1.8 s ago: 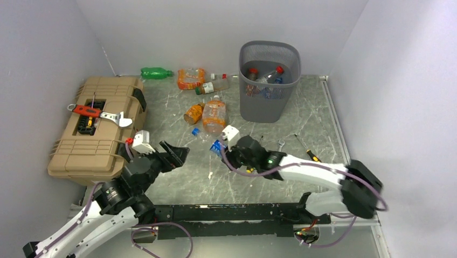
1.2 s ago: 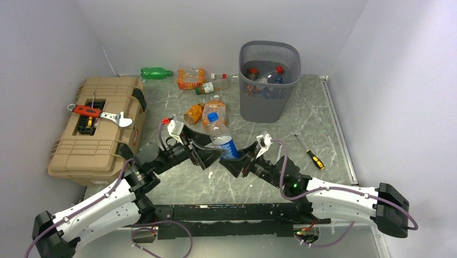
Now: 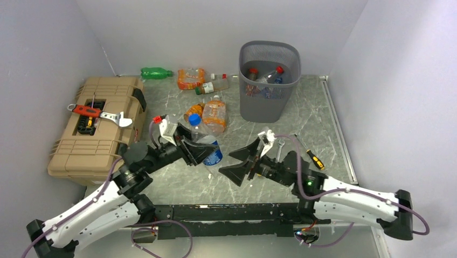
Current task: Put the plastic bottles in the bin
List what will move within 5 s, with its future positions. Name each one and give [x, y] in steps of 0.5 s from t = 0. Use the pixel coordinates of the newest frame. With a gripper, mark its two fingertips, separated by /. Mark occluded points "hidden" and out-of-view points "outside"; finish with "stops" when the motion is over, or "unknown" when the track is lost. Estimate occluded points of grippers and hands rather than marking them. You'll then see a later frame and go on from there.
clear bottle with blue cap and label: [206, 143] [210, 157] [209, 160] [207, 162] [249, 119] [280, 68] [282, 64] [278, 75] [273, 78] stops
robot's left gripper: [214, 137]/[219, 145] [219, 154]/[220, 165] [217, 160]/[218, 170] [217, 157]/[218, 175] [184, 129]/[198, 151] [166, 117]/[189, 127] [157, 119]/[182, 126] [161, 122]/[184, 130] [164, 122]/[187, 131] stops
robot's right gripper: [220, 168]/[229, 153] [228, 138]/[238, 120] [207, 142]/[215, 132] [208, 142]/[213, 136] [250, 106]/[256, 101] [303, 34]/[315, 36] [294, 37]/[303, 40] [283, 64]/[290, 66] [276, 71]/[283, 73] [271, 64]/[289, 71] [268, 63]/[288, 66]

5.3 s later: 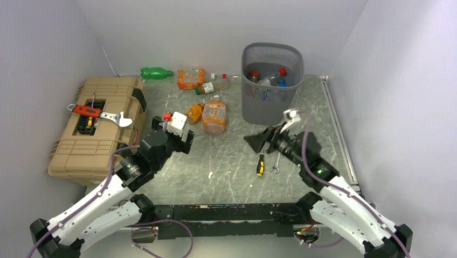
large orange-labelled bottle with white cap: [214, 115] [214, 115] [214, 115] [216, 117] [219, 120] [221, 133] [223, 145] [224, 151] stops
robot's left gripper: [169, 124]/[191, 134] [190, 117]/[209, 119] [195, 120]/[210, 117] [201, 121]/[212, 118] [208, 121]/[212, 120] [206, 141]/[210, 141] [203, 163]/[207, 164] [193, 150]/[212, 154] [204, 154]/[222, 162] [212, 142]/[230, 150] [210, 151]/[227, 158]
robot's right gripper: [245, 136]/[258, 133] [242, 161]/[254, 159] [244, 162]/[254, 159] [244, 163]/[254, 160] [244, 163]/[255, 160] [244, 164]/[255, 162] [238, 170]/[248, 167] [241, 160]/[255, 158] [243, 153]/[259, 157] [249, 137]/[264, 144] [240, 141]/[255, 147]

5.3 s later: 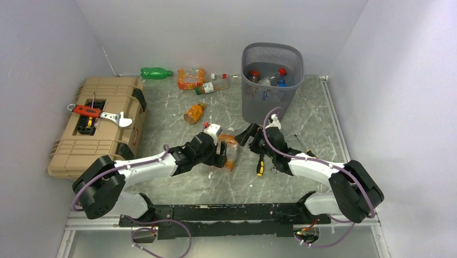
large orange-labelled bottle with white cap: [226, 151] [226, 153] [229, 156] [238, 161] [237, 160] [237, 160] [237, 160] [238, 157] [237, 155] [233, 146] [221, 136]
robot's left gripper: [210, 154]/[226, 160] [217, 152]/[230, 156] [211, 155]/[215, 156] [201, 157]/[215, 161] [209, 140]/[225, 152] [209, 163]/[224, 176] [233, 161]/[232, 182] [237, 154]/[236, 172] [237, 156]/[238, 166] [233, 149]/[237, 159] [207, 138]/[215, 149]
robot's right gripper: [235, 137]/[249, 143] [242, 141]/[255, 146] [244, 145]/[258, 149] [246, 145]/[260, 150] [255, 146]/[269, 153] [252, 151]/[266, 158] [261, 144]/[276, 150] [267, 146]/[282, 152] [268, 146]/[283, 152] [268, 144]/[283, 150] [263, 132]/[274, 129]

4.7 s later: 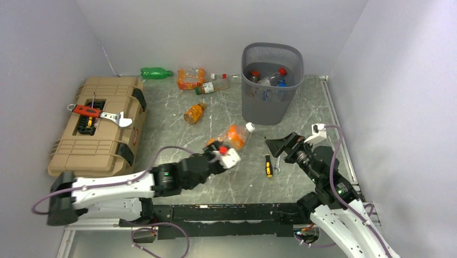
large orange-labelled bottle with white cap: [231, 140] [222, 147] [224, 158] [227, 161] [227, 162] [239, 124] [272, 44] [266, 61] [265, 66] [268, 72] [271, 74]
robot's left gripper: [224, 143]/[231, 153] [209, 146]/[215, 159] [217, 159]/[220, 170] [218, 159]/[220, 170] [218, 159]/[220, 170] [182, 125]/[200, 141] [172, 128]/[194, 140] [164, 127]/[187, 137] [168, 129]/[191, 140] [170, 130]/[192, 141] [172, 131]/[195, 142]
robot's right gripper: [267, 140]/[281, 144] [253, 126]/[260, 117] [232, 136]/[239, 117] [227, 136]/[236, 122] [226, 138]/[228, 134] [250, 99]/[256, 94] [289, 23]/[297, 25] [275, 38]/[282, 40] [271, 46]/[277, 48] [267, 45]/[283, 53] [313, 44]/[331, 56]

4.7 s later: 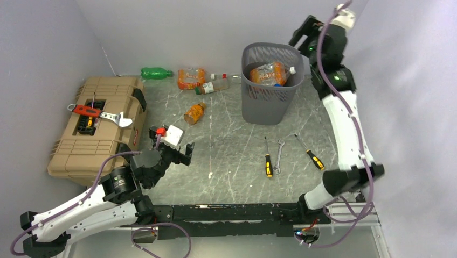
small orange bottle: [194, 113] [194, 113] [194, 113] [194, 113] [194, 113] [190, 114] [197, 127] [202, 134] [205, 141] stops
robot's left gripper: [172, 131]/[194, 142] [176, 130]/[198, 140] [183, 107]/[202, 114] [186, 109]/[201, 119] [187, 115]/[198, 122] [182, 106]/[193, 112] [193, 120]/[201, 131] [205, 136]/[208, 148] [209, 143]/[211, 156] [208, 144]/[210, 157] [206, 140]/[211, 159]
robot's right gripper: [297, 32]/[315, 42] [295, 84]/[310, 93] [289, 119]/[302, 124] [279, 134]/[291, 137] [278, 136]/[289, 139] [277, 135]/[288, 137] [257, 129]/[266, 123] [224, 141]/[237, 130] [205, 128]/[218, 116] [200, 131]/[211, 121] [200, 133]/[206, 128]

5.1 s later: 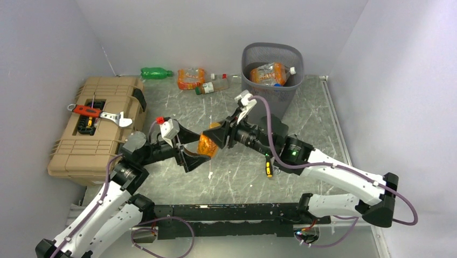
small orange bottle: [209, 141] [288, 58] [274, 56] [258, 71] [251, 74] stops
robot's left gripper: [203, 137]/[210, 156] [189, 127]/[203, 143] [189, 129]/[204, 143] [190, 130]/[204, 145] [193, 132]/[206, 148] [183, 126]/[201, 133] [193, 97]/[211, 106] [201, 86]/[210, 101] [208, 82]/[215, 96] [209, 84]/[213, 93] [203, 92]/[208, 100]
robot's right gripper: [205, 130]/[212, 124] [292, 42]/[305, 44] [275, 39]/[284, 42] [257, 60]/[265, 62] [254, 60]/[270, 63] [262, 83]/[276, 81] [265, 136]/[275, 131] [265, 153]/[273, 146] [265, 158]/[273, 151] [266, 158]/[274, 151] [271, 155]/[279, 148]

